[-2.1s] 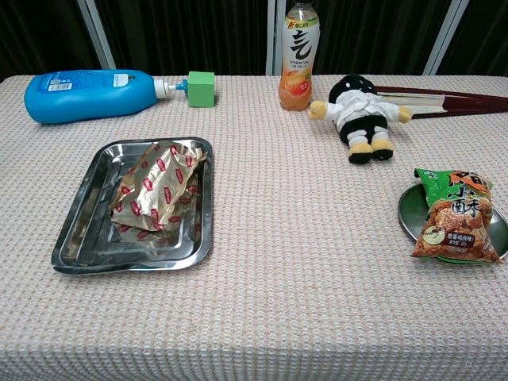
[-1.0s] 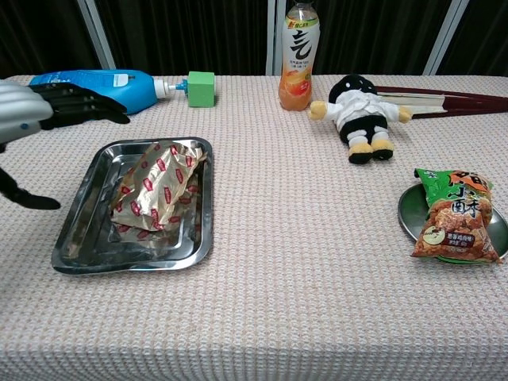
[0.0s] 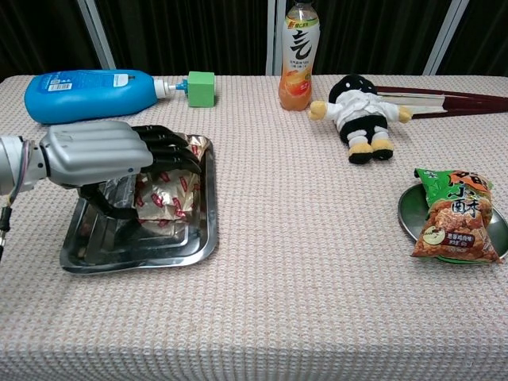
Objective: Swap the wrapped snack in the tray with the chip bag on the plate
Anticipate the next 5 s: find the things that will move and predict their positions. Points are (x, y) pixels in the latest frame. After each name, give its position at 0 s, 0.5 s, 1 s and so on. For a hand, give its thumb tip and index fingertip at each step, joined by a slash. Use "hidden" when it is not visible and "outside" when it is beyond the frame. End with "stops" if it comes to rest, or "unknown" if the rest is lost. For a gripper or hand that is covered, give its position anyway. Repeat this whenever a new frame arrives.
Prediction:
gold foil wrapped snack: (168, 179) (165, 173) (172, 156) (215, 133) (264, 137) (268, 144) stops
green and orange chip bag: (456, 217) (456, 217) (456, 217) (456, 217) (456, 217) (456, 217) (456, 217) (457, 218) (439, 208) (379, 193) (283, 223)
left robot hand: (136, 214)/(198, 171) (142, 201)/(184, 177) (156, 176)/(189, 154) (201, 150)/(231, 129) (239, 142)/(275, 108) (187, 127)/(241, 61) (95, 118)/(141, 36) outside outside outside outside
right robot hand: outside outside outside outside outside outside outside (499, 220)/(423, 175) (469, 220)/(405, 189) (409, 191)/(357, 163) (307, 210)/(259, 176)

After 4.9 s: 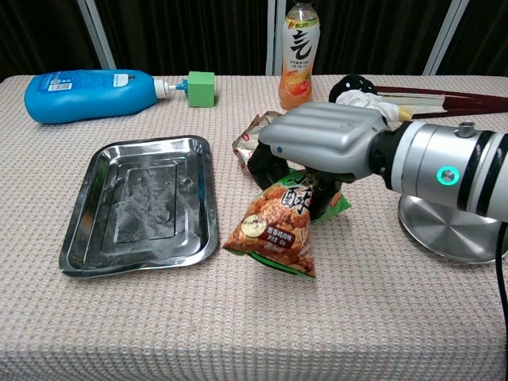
gold foil wrapped snack: (268, 144) (268, 144) (268, 144) (268, 145) (270, 143) (280, 130) (361, 108) (436, 168) (440, 200) (441, 206) (441, 206)
green and orange chip bag: (286, 219) (273, 240) (280, 239) stops
right robot hand: (313, 214)/(268, 190) (283, 193)/(220, 117) (327, 124)/(264, 51) (313, 164)/(246, 119) (296, 164)/(238, 119) (296, 140)/(261, 109) (384, 114)/(343, 78) (465, 172)/(409, 128) (471, 203)/(392, 138) outside outside

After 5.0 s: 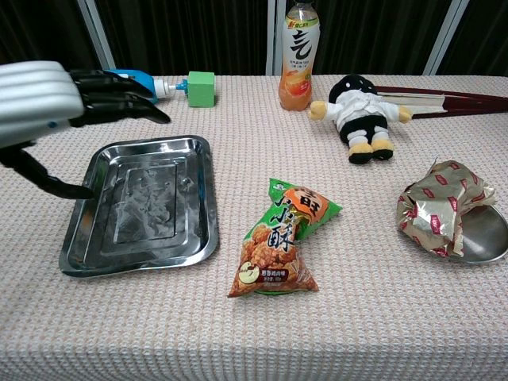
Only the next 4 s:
green and orange chip bag: (280, 239) (280, 239) (281, 239) (281, 238) (277, 221) (235, 178) (145, 170) (141, 186) (141, 186)
left robot hand: (92, 194)/(168, 121) (203, 241)/(303, 192) (258, 247)/(364, 212) (250, 244)/(328, 225) (248, 228)/(294, 215) (209, 186)/(250, 165) (98, 166)/(142, 125) (57, 160)/(113, 91) outside

